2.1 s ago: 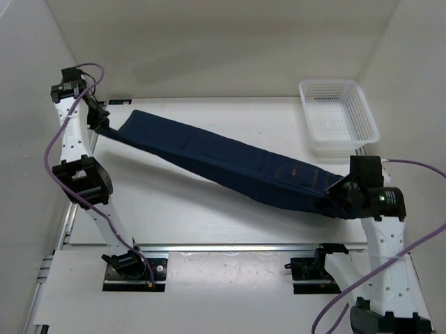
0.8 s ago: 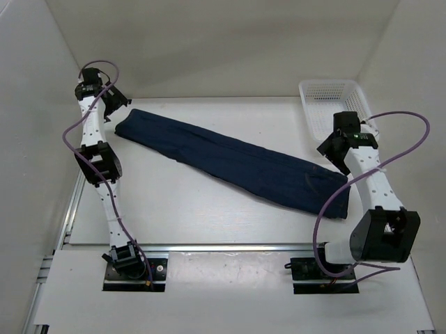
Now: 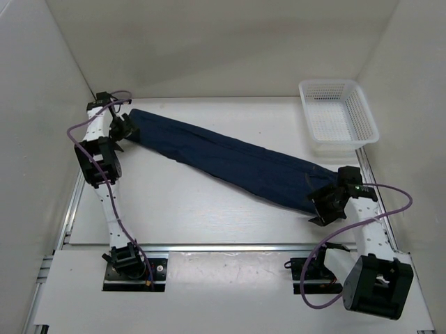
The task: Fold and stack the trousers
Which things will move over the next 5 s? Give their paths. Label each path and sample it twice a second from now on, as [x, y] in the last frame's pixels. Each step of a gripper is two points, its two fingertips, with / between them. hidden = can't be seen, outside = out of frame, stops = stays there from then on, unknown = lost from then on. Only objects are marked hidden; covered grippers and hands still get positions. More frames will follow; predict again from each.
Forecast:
dark blue trousers: [240, 166] [240, 165] [221, 156] [229, 170] [230, 171] [230, 171] [230, 171] [230, 174] [229, 184] stops
robot's left gripper: [124, 151]/[139, 139] [134, 142]/[134, 142] [128, 133]/[128, 133] [102, 160]/[117, 147] [123, 128]/[133, 121] [131, 137]/[141, 129] [133, 136]/[140, 131] [140, 159]/[147, 154] [126, 176]/[137, 169] [123, 164]/[136, 152] [131, 166]/[137, 156]
robot's right gripper: [302, 204]/[310, 219] [307, 204]/[309, 208] [325, 176]/[325, 176] [328, 190]/[339, 205] [332, 181]/[333, 181] [329, 176]/[331, 178] [296, 175]/[296, 175] [284, 187]/[284, 187] [294, 203]/[294, 203] [299, 184]/[300, 184] [299, 188]/[300, 189]

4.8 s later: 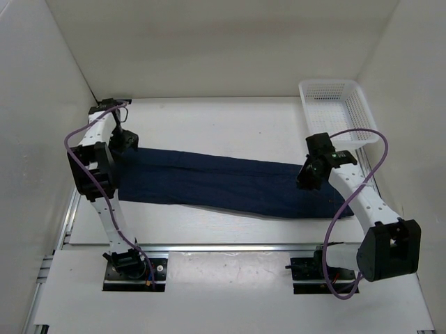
dark blue trousers: [229, 184] [229, 184] [229, 184] [229, 183] [229, 183] [229, 182] [229, 181] [231, 173] [233, 168] stops
robot's left gripper: [126, 165]/[136, 151] [134, 170]/[139, 162] [137, 168]/[137, 168] [136, 165]/[136, 165] [141, 156]/[141, 156] [141, 156]/[141, 156] [138, 152]/[138, 152] [135, 133]/[135, 133] [139, 140]/[148, 129] [129, 123]/[132, 120] [132, 140]/[143, 131]
robot's right gripper: [299, 186]/[300, 186] [302, 188]/[302, 188] [304, 189]/[305, 189] [322, 185]/[328, 190] [321, 172]/[325, 177] [322, 180]/[322, 180] [327, 177]/[327, 177] [332, 166]/[332, 166] [328, 151]/[339, 164] [329, 160]/[340, 172] [330, 164]/[342, 175]

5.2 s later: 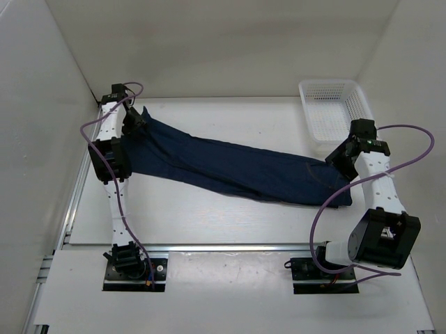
dark blue trousers: [232, 168] [232, 169] [231, 169] [228, 169] [227, 170] [227, 170] [226, 170] [218, 169] stops
robot's left gripper: [136, 139]/[145, 132] [140, 139]/[143, 136] [136, 135]/[136, 135] [119, 129]/[119, 129] [99, 161]/[114, 148] [106, 171]/[120, 156] [113, 165]/[121, 156] [108, 142]/[108, 142] [106, 136]/[106, 136] stops
robot's right gripper: [330, 166]/[342, 177] [330, 166]/[342, 177] [330, 167]/[342, 178] [331, 166]/[342, 177] [327, 171]/[340, 182] [322, 179]/[335, 190] [318, 180]/[331, 192] [300, 189]/[312, 198] [245, 195]/[260, 194] [241, 185]/[252, 182] [237, 186]/[247, 182]

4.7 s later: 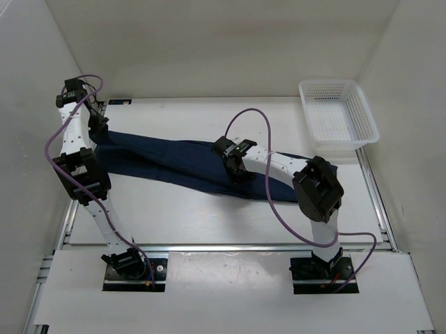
dark blue trousers: [216, 168] [215, 168] [212, 165] [209, 164] [211, 165] [213, 166] [213, 166] [226, 169] [240, 173] stops
robot's left gripper: [106, 135]/[106, 135] [105, 133]/[105, 133] [105, 134]/[105, 134] [100, 117]/[100, 117] [94, 158]/[108, 143] [104, 161]/[120, 147] [126, 167]/[136, 159] [133, 162]/[133, 162] [139, 160]/[150, 153] [114, 152]/[129, 138] [130, 160]/[138, 153]
robot's right gripper: [239, 184]/[250, 180] [235, 187]/[245, 183] [238, 188]/[242, 187] [243, 179]/[243, 179] [256, 192]/[268, 191] [287, 190]/[301, 203] [298, 187]/[306, 201] [314, 190]/[314, 190] [342, 202]/[342, 202] [340, 200]/[340, 201] [339, 198]/[339, 199]

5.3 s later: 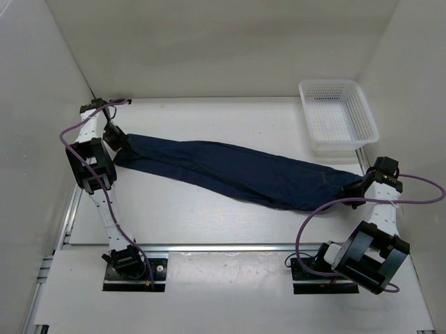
robot's left gripper: [133, 155]/[133, 155] [119, 133]/[130, 123] [132, 158]/[142, 150] [129, 151]/[138, 144] [135, 151]/[135, 151] [134, 135]/[134, 135] [130, 120]/[131, 119] [118, 163]/[128, 154] [120, 157]/[135, 143] [136, 155]/[136, 154] [130, 132]/[130, 132]

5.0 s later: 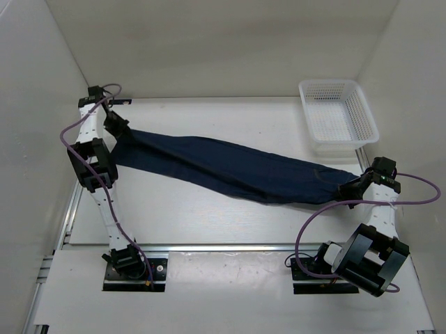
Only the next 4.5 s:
dark blue trousers: [236, 170] [233, 170] [233, 170] [233, 170] [233, 170] [232, 173] [232, 177] [234, 179] stops
robot's left gripper: [131, 137]/[131, 137] [126, 140]/[135, 130] [112, 149]/[127, 137] [115, 147]/[127, 136] [125, 152]/[132, 145] [127, 145]/[127, 145] [116, 141]/[116, 141] [100, 162]/[110, 148] [113, 158]/[127, 145] [115, 162]/[130, 151]
robot's right gripper: [334, 197]/[335, 197] [334, 197]/[335, 197] [334, 197]/[335, 197] [334, 197]/[334, 197] [334, 197]/[334, 197] [334, 197]/[334, 197] [334, 198]/[335, 198] [338, 193]/[345, 207] [334, 175]/[341, 184] [333, 176]/[340, 185]

